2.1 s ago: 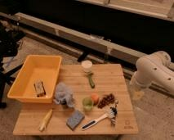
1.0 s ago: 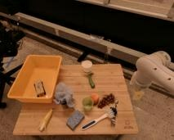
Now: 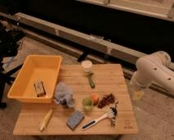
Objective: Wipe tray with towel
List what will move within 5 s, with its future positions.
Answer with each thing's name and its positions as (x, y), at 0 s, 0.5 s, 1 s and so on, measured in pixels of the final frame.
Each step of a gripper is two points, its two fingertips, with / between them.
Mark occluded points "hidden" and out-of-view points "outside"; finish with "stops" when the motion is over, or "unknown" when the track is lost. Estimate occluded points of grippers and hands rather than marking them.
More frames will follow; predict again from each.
robot's right gripper: (133, 98)/(129, 82) (126, 99)/(121, 82) (108, 101)/(101, 83) (86, 105)/(77, 89) (71, 108)/(58, 95) (71, 108)/(58, 95) (67, 104)/(54, 92) (66, 100)/(54, 90) (66, 100)/(53, 92) (62, 99)/(56, 96) (61, 97)/(60, 96)

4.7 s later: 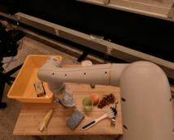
grey towel: (65, 96) (64, 96) (53, 87) (42, 79) (33, 75) (32, 74) (32, 74) (32, 75) (36, 76) (42, 78) (44, 77)
robot's right gripper: (60, 98)/(58, 97) (61, 95)/(60, 94) (54, 86)/(53, 85) (37, 76)/(36, 75) (27, 70)/(26, 69) (26, 70)/(25, 69) (27, 70)/(25, 70) (27, 70)/(26, 69) (33, 72)/(32, 71) (40, 72)/(39, 72) (41, 71)/(40, 71)

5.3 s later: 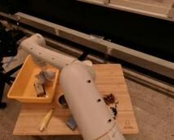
grey towel: (45, 77) (47, 74) (41, 75) (34, 77) (31, 77) (34, 77) (39, 76) (45, 78) (45, 80) (44, 82) (43, 83)
robot's right gripper: (43, 71)/(42, 70) (43, 69)/(43, 68) (36, 68)/(35, 67) (26, 73)/(25, 72) (24, 75)/(22, 74) (30, 73)/(29, 73) (37, 72)/(36, 72) (45, 70)/(44, 69) (50, 71)/(49, 71) (47, 78)/(46, 78) (43, 83)/(42, 83)

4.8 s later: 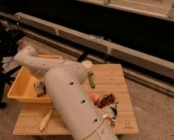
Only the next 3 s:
grey towel: (43, 83) (42, 82) (41, 81) (40, 78) (39, 75) (40, 73) (41, 73)
robot's right gripper: (45, 82)/(44, 82) (39, 83)/(38, 83) (33, 82)/(32, 81) (32, 78)/(31, 78) (32, 72)/(31, 72) (37, 71)/(36, 70) (42, 72)/(41, 72)

